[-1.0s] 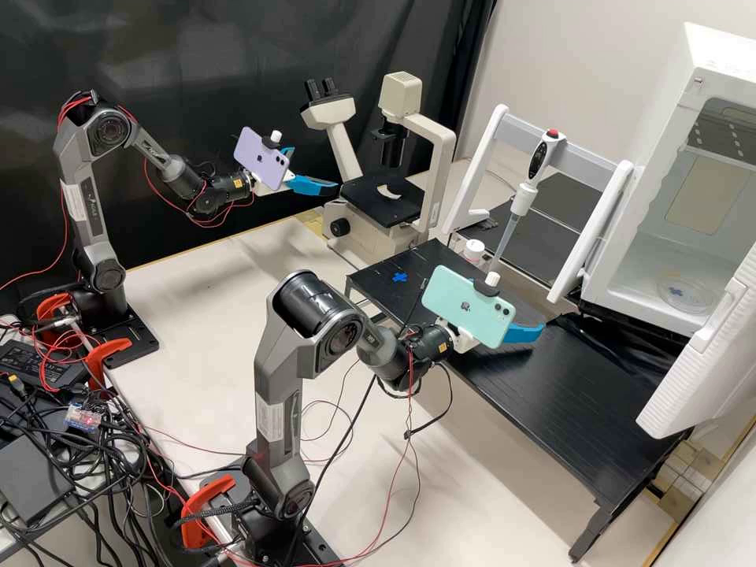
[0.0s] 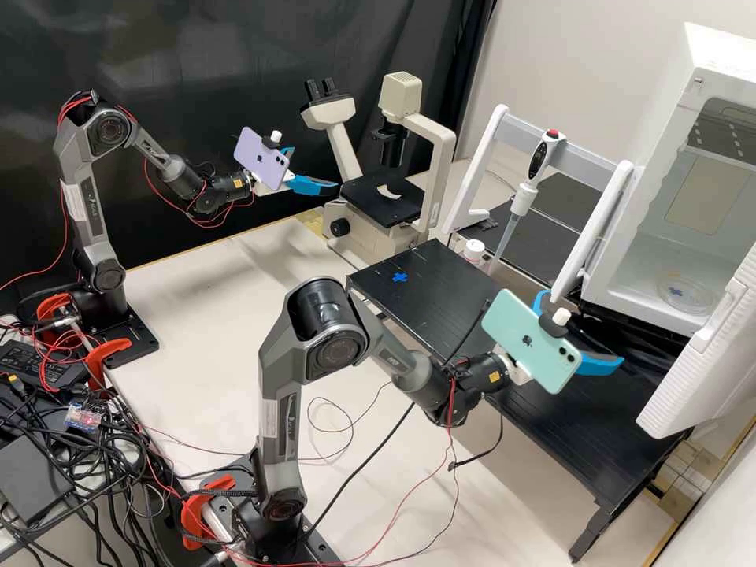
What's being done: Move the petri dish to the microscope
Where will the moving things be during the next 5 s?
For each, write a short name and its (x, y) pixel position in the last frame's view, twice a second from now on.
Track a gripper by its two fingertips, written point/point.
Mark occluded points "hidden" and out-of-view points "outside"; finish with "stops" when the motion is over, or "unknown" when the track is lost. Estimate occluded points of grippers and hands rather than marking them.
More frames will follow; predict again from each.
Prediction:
robot's right gripper: (612, 364)/(551, 303) (683, 347)/(622, 281) (708, 312)/(646, 257) (709, 323)/(651, 271) (718, 322)/(658, 270) (718, 321)/(657, 270) (731, 310)/(665, 264) (717, 313)/(652, 265) (708, 304)/(665, 273) stops

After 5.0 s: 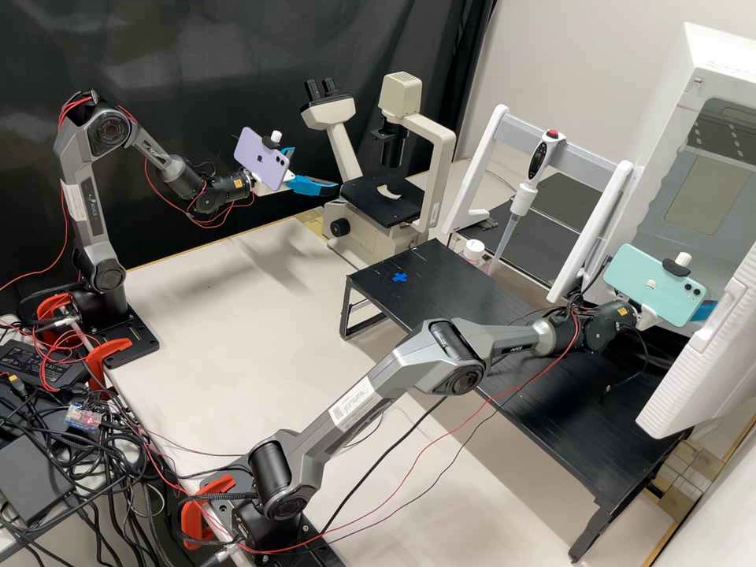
clear petri dish: (688, 291) (685, 296) hidden hidden hidden (400, 211) hidden hidden hidden hidden (389, 188)
robot's right gripper: (711, 306)/(668, 276) (704, 314)/(661, 284) (702, 336)/(659, 300) (680, 353)/(635, 312) (560, 283)/(510, 255) (424, 210)/(373, 205) (392, 190)/(346, 190) (402, 189)/(361, 187) (403, 195)/(365, 190) (420, 206)/(361, 193) (414, 212)/(355, 200)

